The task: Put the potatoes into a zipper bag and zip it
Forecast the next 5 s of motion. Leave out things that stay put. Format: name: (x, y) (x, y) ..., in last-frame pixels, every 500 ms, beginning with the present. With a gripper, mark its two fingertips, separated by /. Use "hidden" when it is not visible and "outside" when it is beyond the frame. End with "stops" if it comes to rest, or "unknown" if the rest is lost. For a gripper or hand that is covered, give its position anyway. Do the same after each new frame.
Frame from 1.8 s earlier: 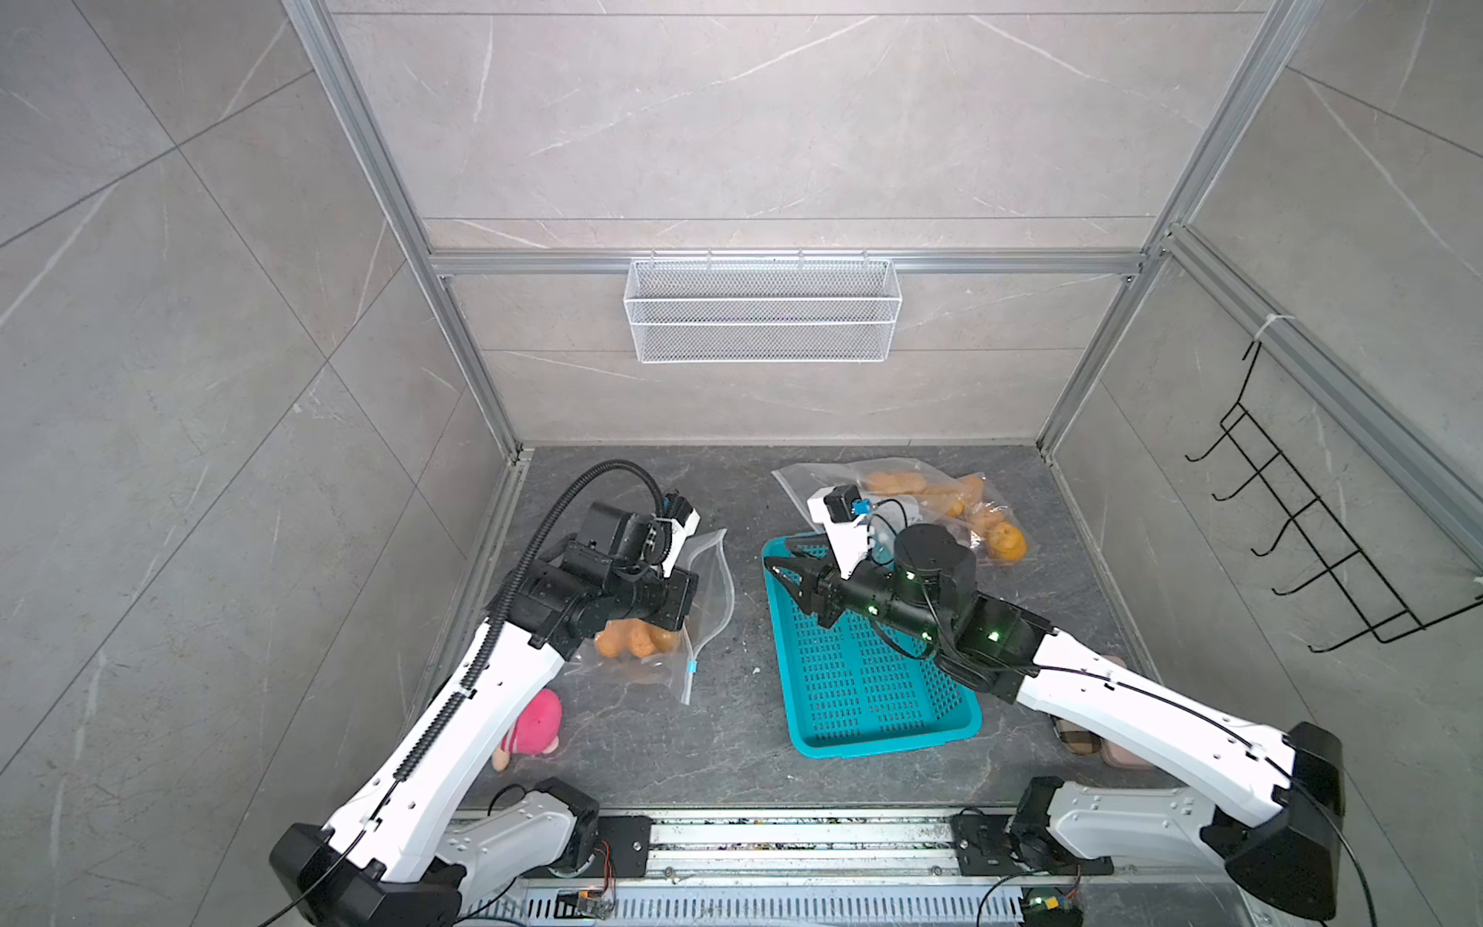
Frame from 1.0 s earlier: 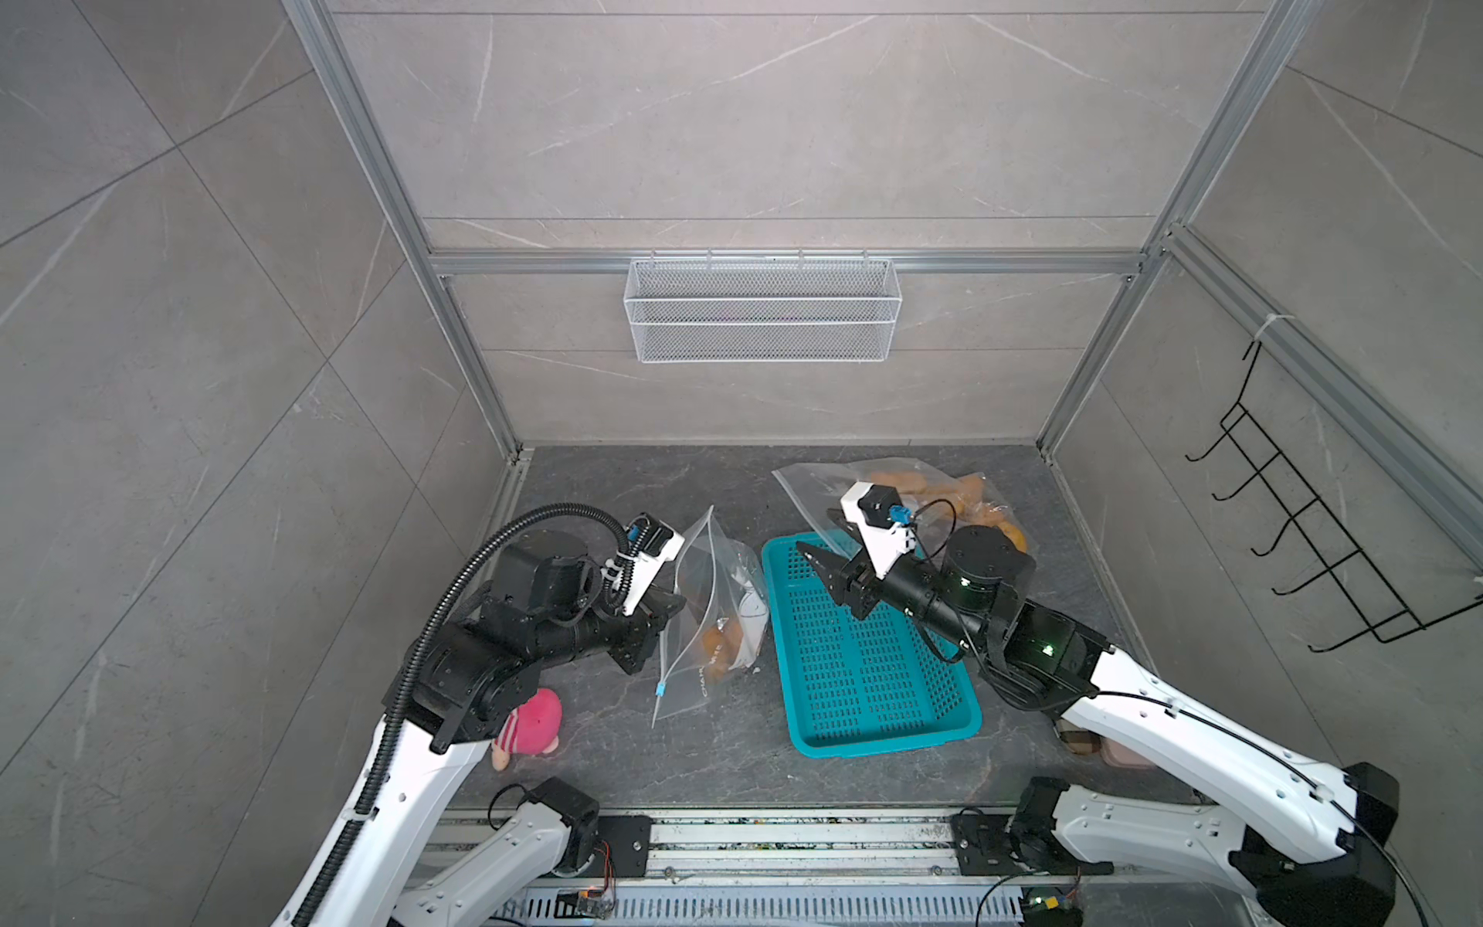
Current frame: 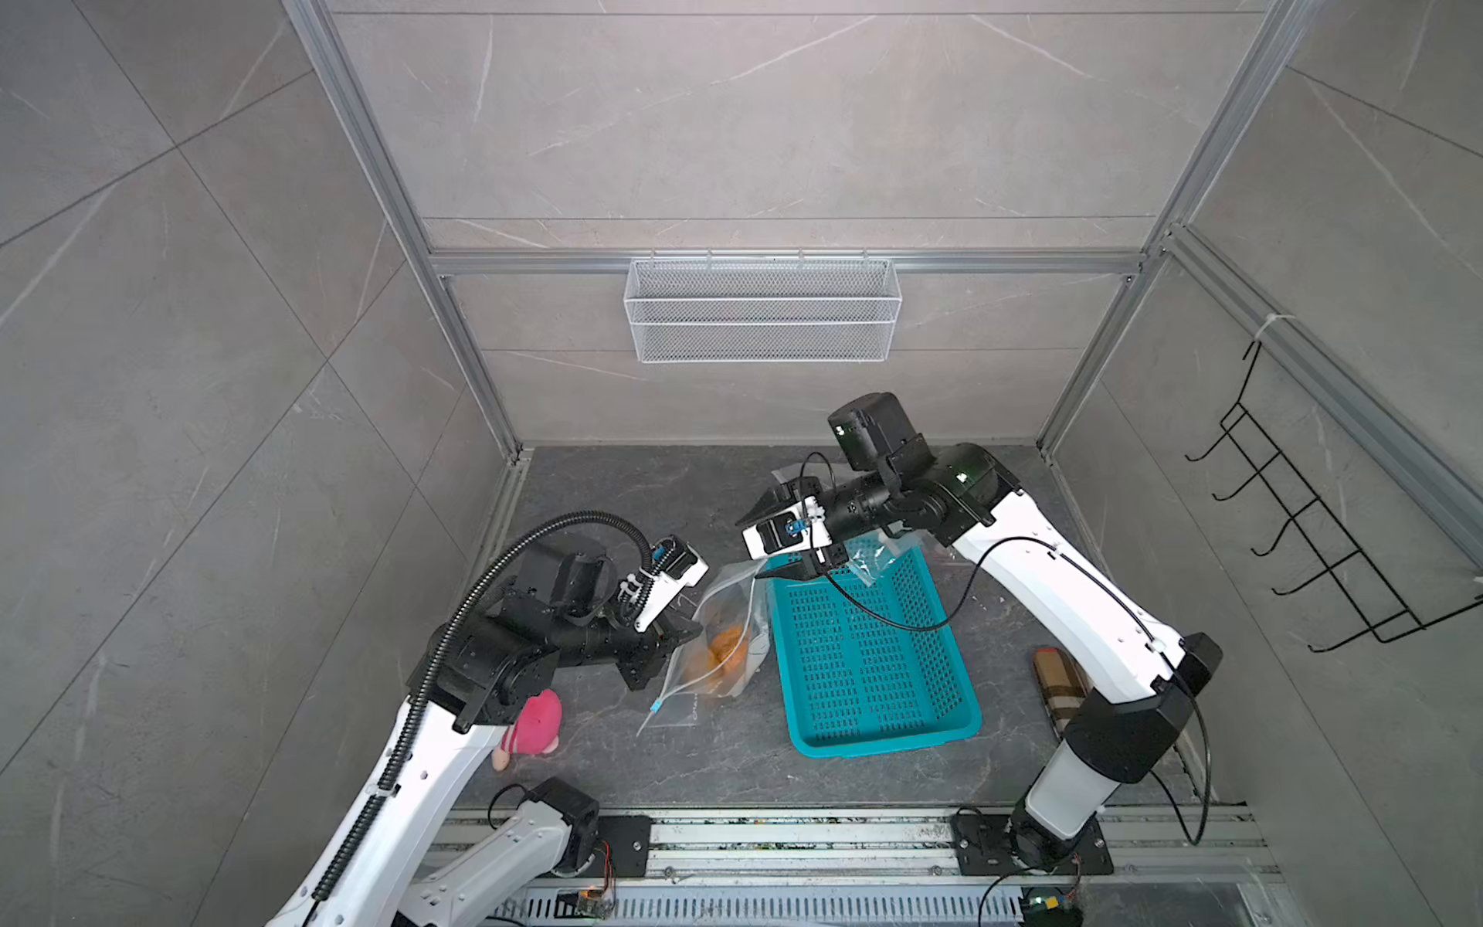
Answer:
clear zipper bag with potatoes: (716, 642) (716, 644) (718, 615) (723, 588) (729, 589) (739, 605) (740, 604) (741, 603) (741, 603) (726, 624) (732, 646)
robot's left gripper: (698, 630)/(699, 631) (700, 629)/(700, 630) (681, 605)/(705, 634) (639, 608)/(682, 652) (593, 599)/(644, 630) (622, 608)/(657, 638) (642, 620)/(661, 640) (655, 634)/(661, 641) (660, 638)/(661, 639) (659, 625)/(660, 626) (660, 604)/(661, 605)
robot's right gripper: (757, 576)/(739, 527) (762, 595)/(749, 567) (752, 565)/(751, 563) (783, 511)/(783, 510) (796, 525)/(796, 524) (801, 536)/(801, 534) (801, 536)/(801, 534) (801, 530)/(801, 529) (802, 529)/(802, 527) (808, 548)/(805, 494) (782, 551)/(774, 492)

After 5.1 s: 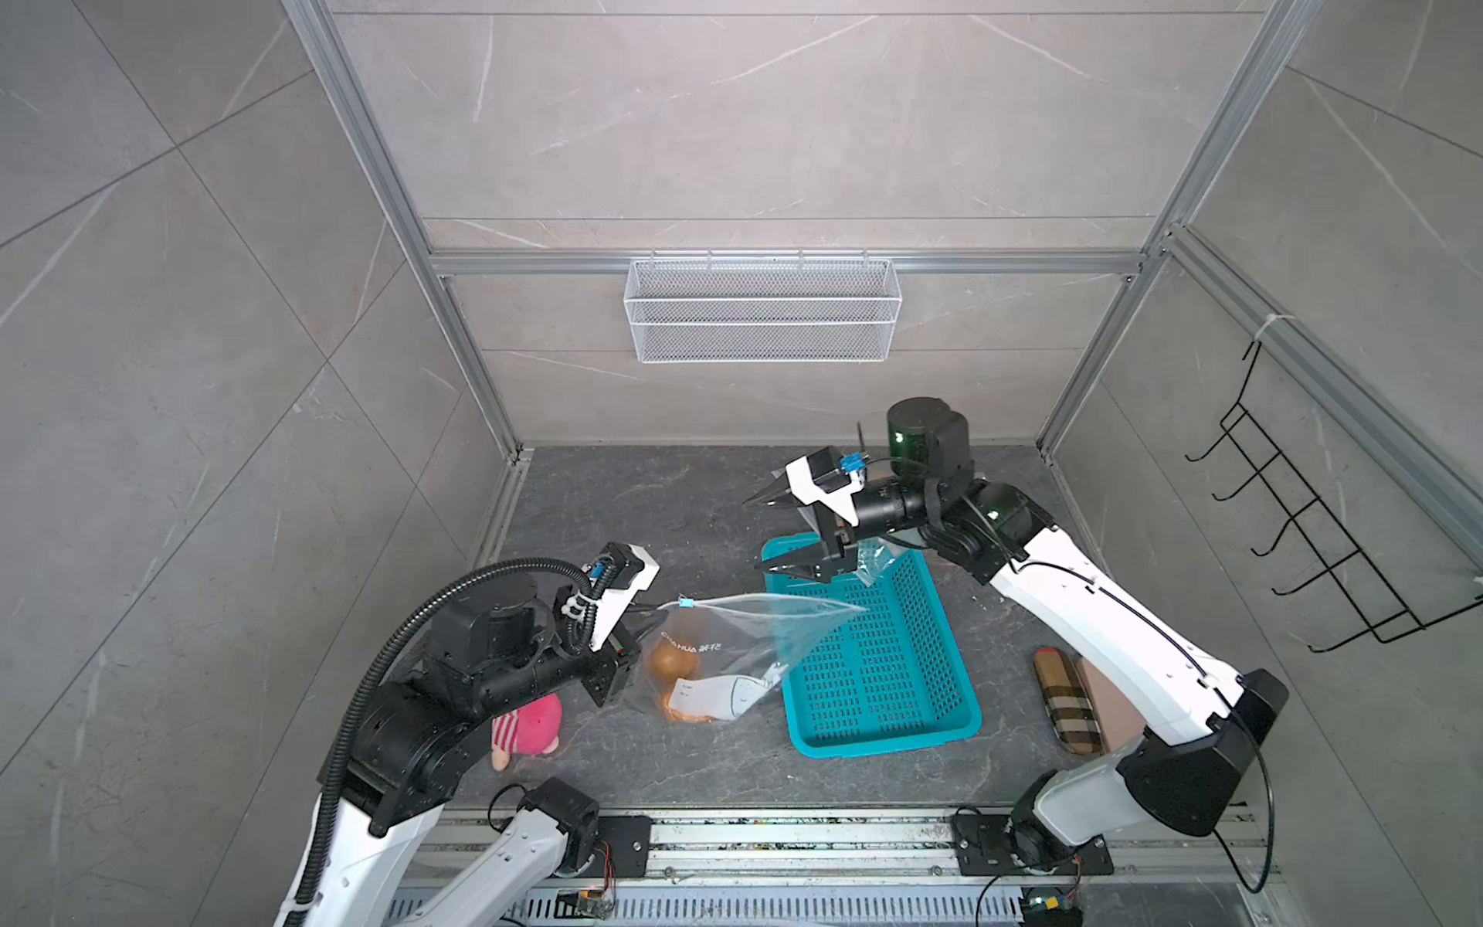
clear zipper bag with potatoes: (735, 651) (748, 661) (748, 663) (748, 663) (748, 662) (745, 657) (710, 643) (685, 662) stops
robot's left gripper: (667, 613)/(667, 613) (678, 626)/(678, 627) (678, 625)/(679, 626) (680, 627)/(681, 628) (680, 627)/(681, 628) (679, 626)/(680, 626) (642, 599)/(643, 600) (617, 604)/(618, 605) (609, 611)/(610, 612) stops
robot's right gripper: (754, 568)/(743, 510) (714, 621)/(701, 576) (695, 640)/(686, 606) (694, 629)/(691, 614) (693, 620)/(690, 609) (693, 617)/(692, 610) (670, 593)/(668, 586) (677, 602)/(675, 595) (711, 617)/(710, 610) (743, 625)/(742, 618) (765, 629)/(764, 622)

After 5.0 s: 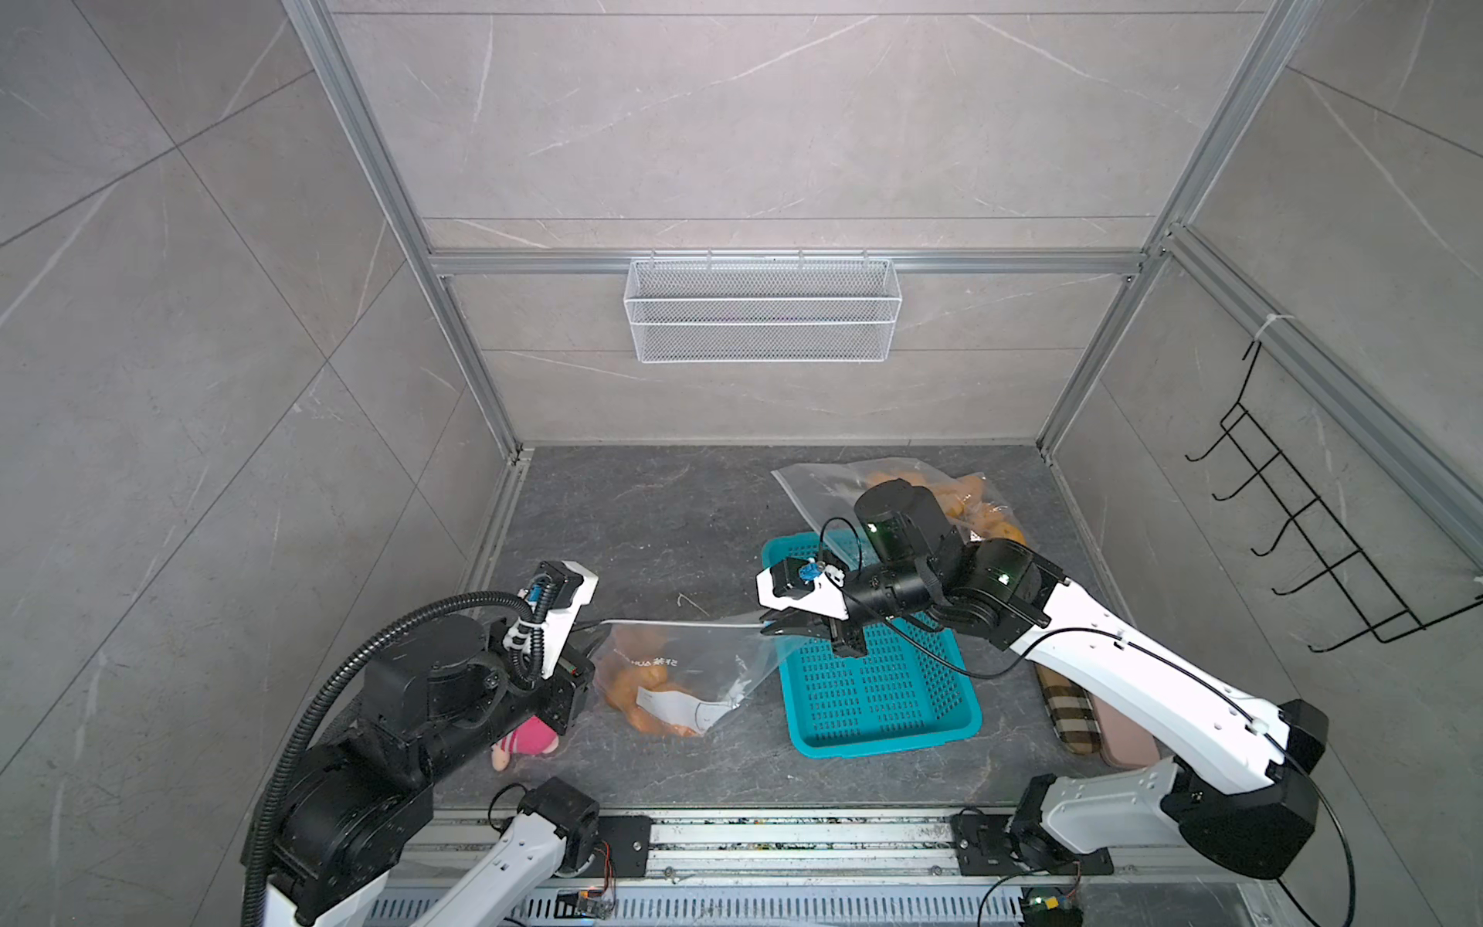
clear zipper bag with potatoes: (684, 672) (681, 672) (681, 672) (682, 671) (688, 665) (676, 609) (785, 479) (813, 470) (813, 496) stops
robot's left gripper: (605, 623)/(607, 623) (602, 624)/(604, 625) (600, 622)/(601, 623) (599, 624)/(600, 624) (592, 619)/(599, 624) (550, 604)/(593, 622) (569, 619)/(610, 635) (614, 611)/(651, 620) (632, 622)/(672, 621) (562, 614)/(619, 606) (565, 600)/(617, 598)
robot's right gripper: (765, 629)/(764, 622) (772, 622)/(772, 615) (783, 622)/(783, 615) (790, 622)/(790, 615) (790, 618)/(790, 611) (756, 550)/(756, 544) (836, 385)/(839, 381) (895, 391)/(899, 388) (840, 543)/(852, 532) (883, 536)/(935, 516) (942, 577)/(1002, 582)

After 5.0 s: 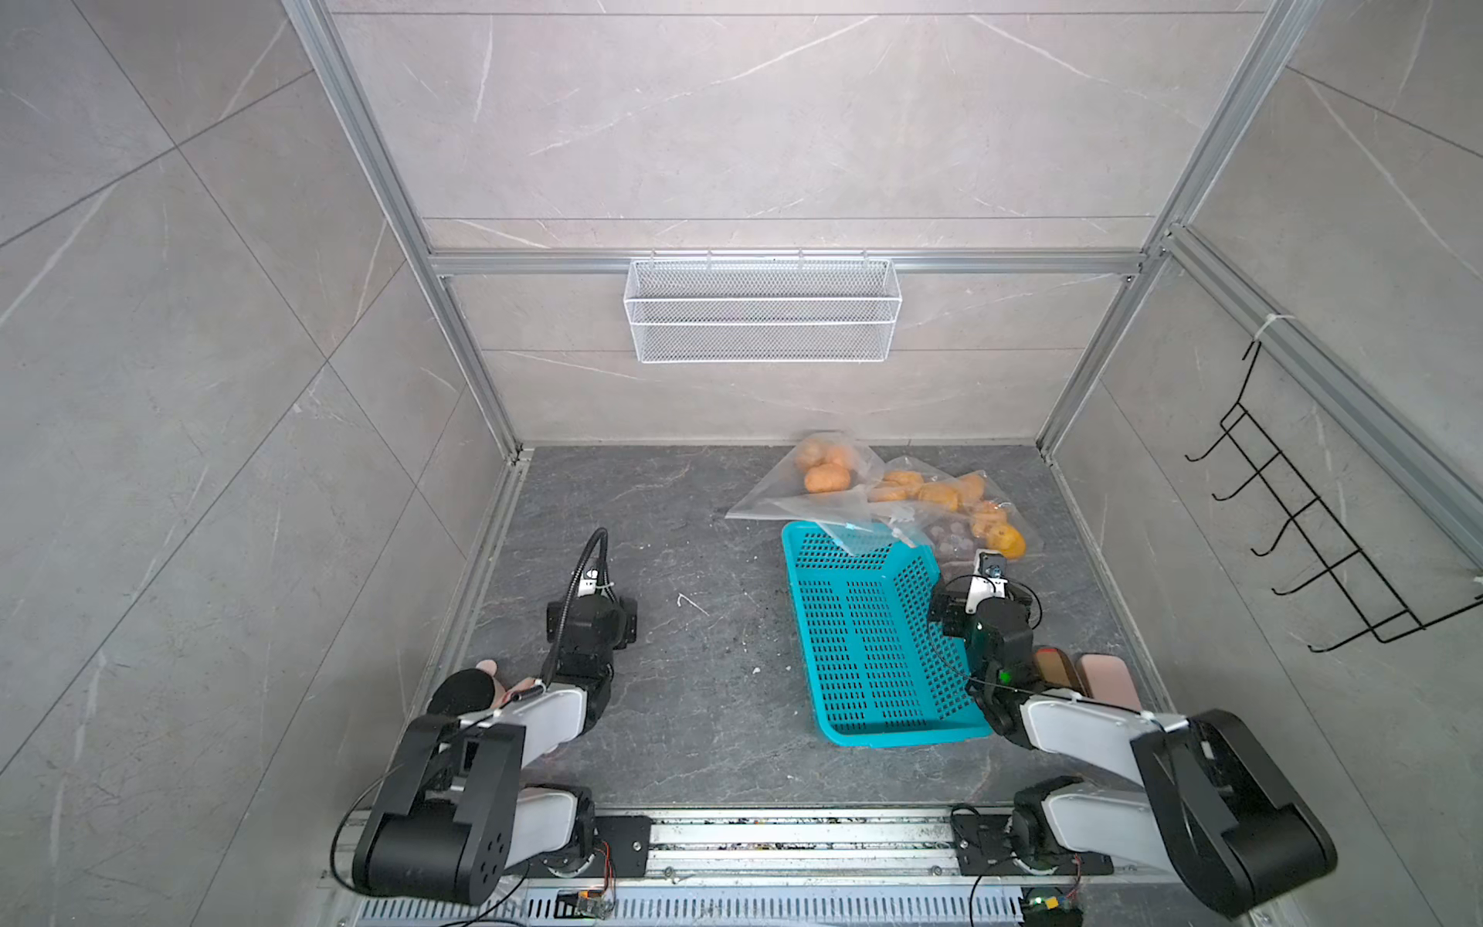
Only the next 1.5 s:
robot's right gripper: (942, 577)/(1002, 582) (939, 568)/(997, 573) (939, 564)/(997, 566) (982, 566)/(1042, 582)

